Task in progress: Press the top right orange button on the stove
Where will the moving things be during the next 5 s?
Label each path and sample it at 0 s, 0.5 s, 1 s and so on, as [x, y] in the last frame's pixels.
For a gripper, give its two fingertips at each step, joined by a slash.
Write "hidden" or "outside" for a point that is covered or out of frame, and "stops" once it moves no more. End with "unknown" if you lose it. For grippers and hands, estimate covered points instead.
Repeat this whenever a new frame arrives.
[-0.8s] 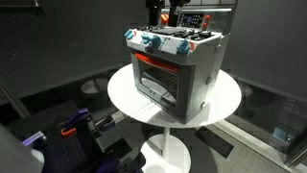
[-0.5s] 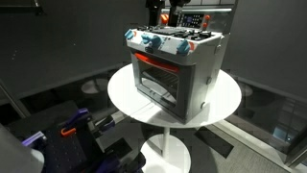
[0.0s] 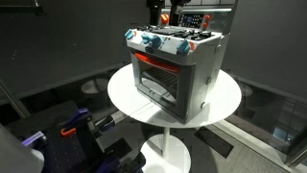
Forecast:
black robot gripper: [154, 25]/[174, 26] [155, 24]/[175, 25] [156, 24]/[176, 24] [165, 16]/[187, 15] [184, 10]/[207, 9] [194, 12]/[216, 12] [203, 15]/[223, 16] [205, 15]/[225, 17] stops

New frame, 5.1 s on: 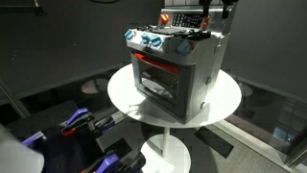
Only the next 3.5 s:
black robot gripper: [205, 17]/[224, 18] [204, 18]/[224, 19] [204, 19]/[224, 20] [204, 20]/[224, 21] [204, 20]/[223, 22] [197, 21]/[217, 22] [186, 19]/[206, 19] [172, 20]/[190, 20]

